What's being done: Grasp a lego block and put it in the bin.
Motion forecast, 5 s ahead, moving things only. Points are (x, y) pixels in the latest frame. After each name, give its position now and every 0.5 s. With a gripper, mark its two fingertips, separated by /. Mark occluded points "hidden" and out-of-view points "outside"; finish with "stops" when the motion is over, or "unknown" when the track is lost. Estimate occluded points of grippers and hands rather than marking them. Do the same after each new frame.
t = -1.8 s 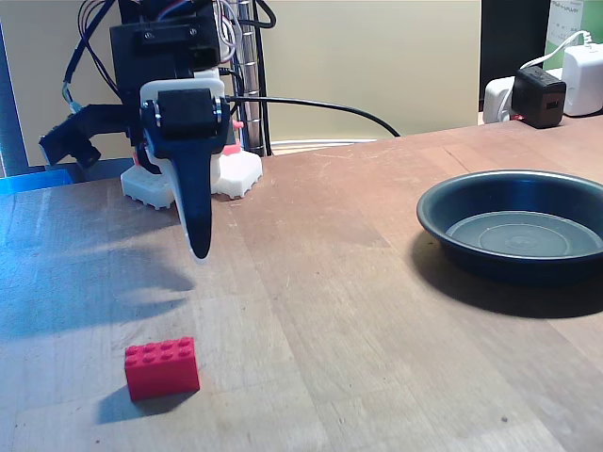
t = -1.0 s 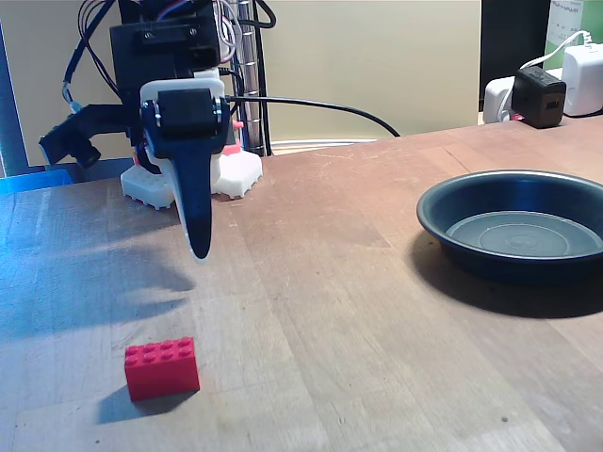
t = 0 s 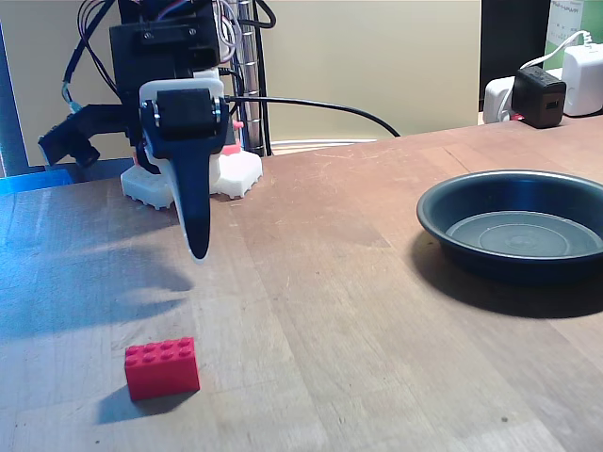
red lego block: (162, 369) (162, 369) (162, 369) (162, 369) (162, 369) (162, 369) (162, 369) (162, 369) (163, 367) (164, 364) (161, 356)
robot gripper: (200, 256)/(198, 261) (203, 258)/(201, 263) (195, 227)/(189, 223) (206, 235)/(197, 224) (194, 275)/(186, 258) (181, 315)/(176, 292) (170, 346)/(164, 320) (165, 359)/(158, 331) (170, 372)/(163, 341) (173, 387)/(164, 355) (170, 382)/(162, 359)

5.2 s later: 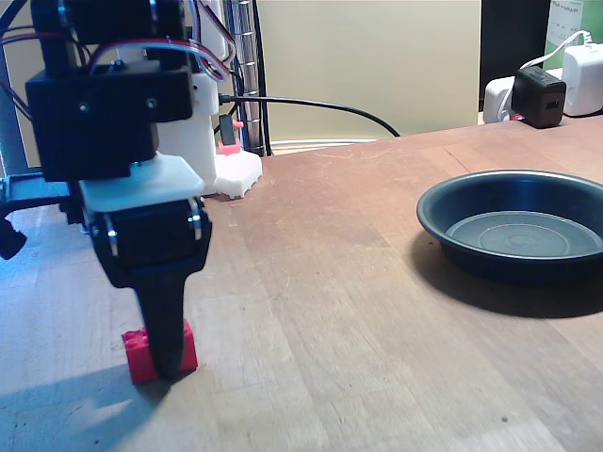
red lego block: (159, 352) (198, 263) (310, 185) (388, 148) (455, 151) (520, 165) (529, 188) (520, 231) stops
robot gripper: (169, 376)/(162, 359) (210, 283)/(191, 266) (322, 204)/(304, 190) (400, 165)/(382, 153) (467, 167)/(448, 155) (533, 180)/(513, 167) (543, 202)/(522, 188) (556, 222)/(522, 204) (521, 218)/(501, 206) (465, 183)/(452, 180) (288, 217)/(275, 214)

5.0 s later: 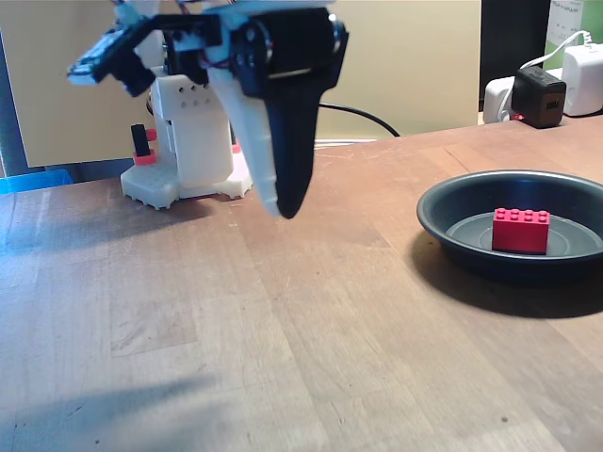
robot gripper: (288, 217)/(275, 214) (239, 255)/(229, 253) (230, 269)/(222, 266) (226, 280)/(218, 278) (237, 282)/(231, 283) (241, 280)/(237, 285) (239, 278)/(237, 283) (237, 275)/(237, 282) (236, 275)/(237, 282) (221, 277)/(220, 283) (217, 278)/(216, 283)

